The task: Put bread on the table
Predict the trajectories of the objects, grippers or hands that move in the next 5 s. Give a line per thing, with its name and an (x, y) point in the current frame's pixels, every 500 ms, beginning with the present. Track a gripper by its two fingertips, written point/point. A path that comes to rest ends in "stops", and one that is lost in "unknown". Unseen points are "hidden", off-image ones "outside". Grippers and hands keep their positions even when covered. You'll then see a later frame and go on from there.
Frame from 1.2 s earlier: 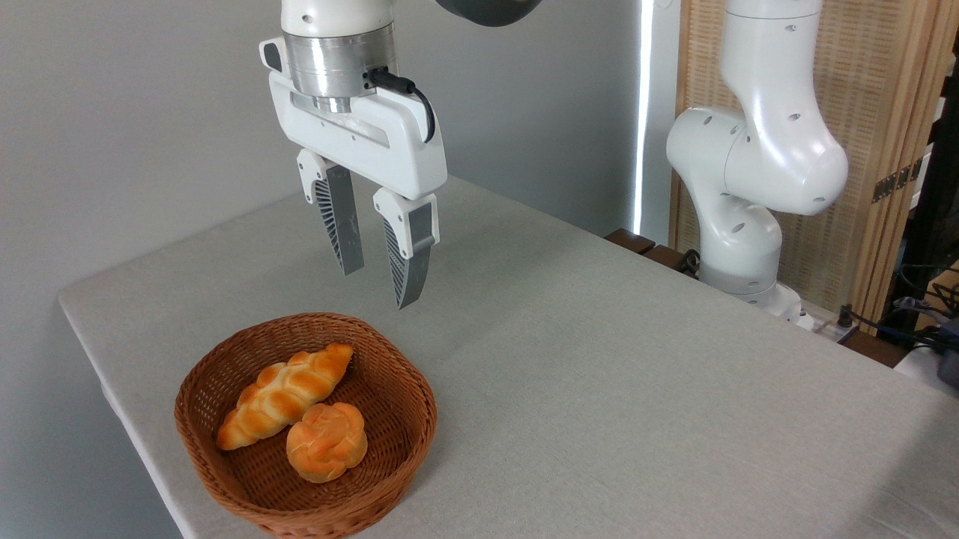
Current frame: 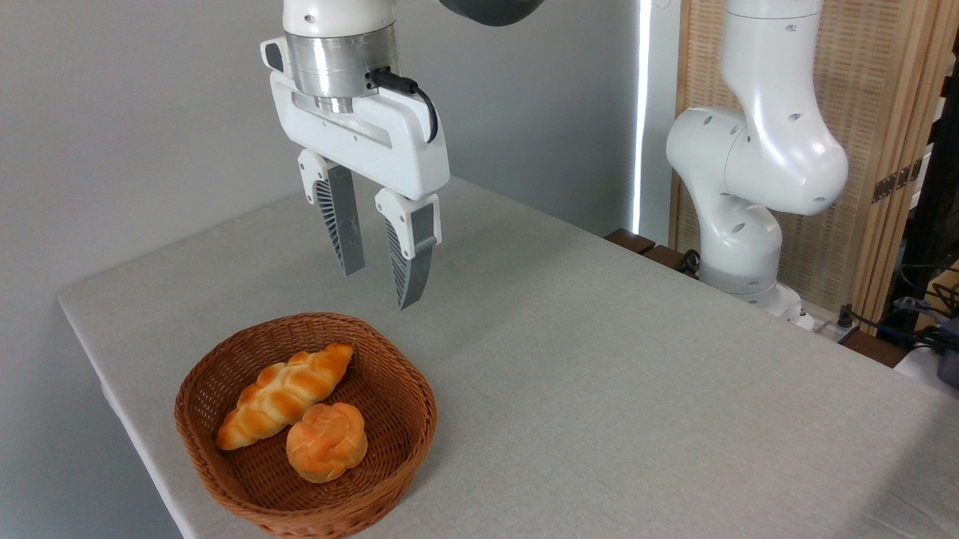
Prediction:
long braided bread: (283, 395) (283, 395) (283, 395) (283, 395) (283, 396) (282, 397) (283, 399) (282, 392) (306, 357) (346, 307) (389, 270)
robot gripper: (355, 271)/(409, 305) (301, 303)/(352, 340) (274, 346)/(325, 380) (280, 359)/(329, 392) (284, 369)/(332, 399) (287, 373)/(330, 401) (288, 374)/(323, 398) (285, 362)/(317, 385) (306, 326)/(337, 348) (345, 278)/(375, 298) (387, 242)/(416, 261)

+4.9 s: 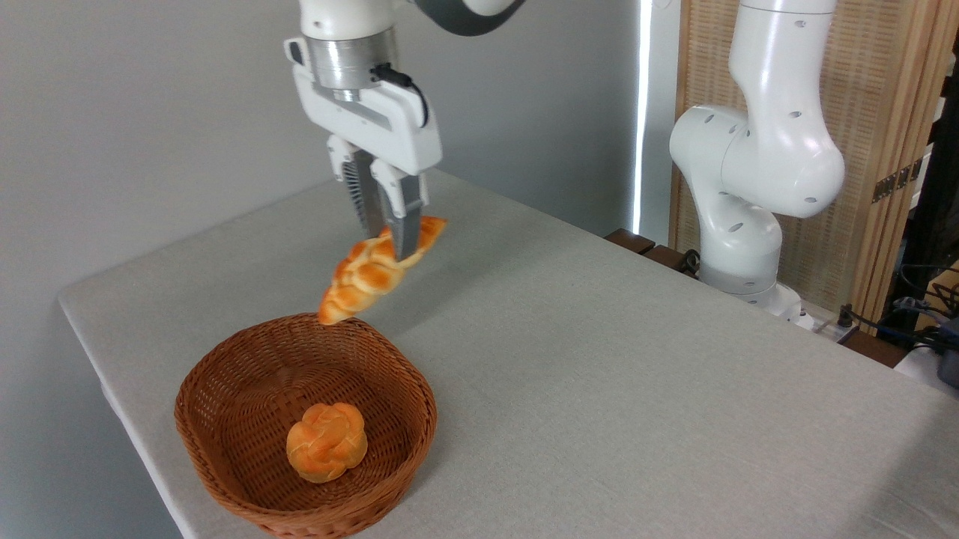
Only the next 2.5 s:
long braided bread: (378, 268) (435, 280) (439, 281) (450, 284) (491, 302) (502, 310)
robot gripper: (376, 240)/(405, 259) (432, 253)/(460, 271) (436, 256)/(465, 275) (435, 256)/(466, 275) (428, 251)/(468, 279) (391, 228)/(433, 258)

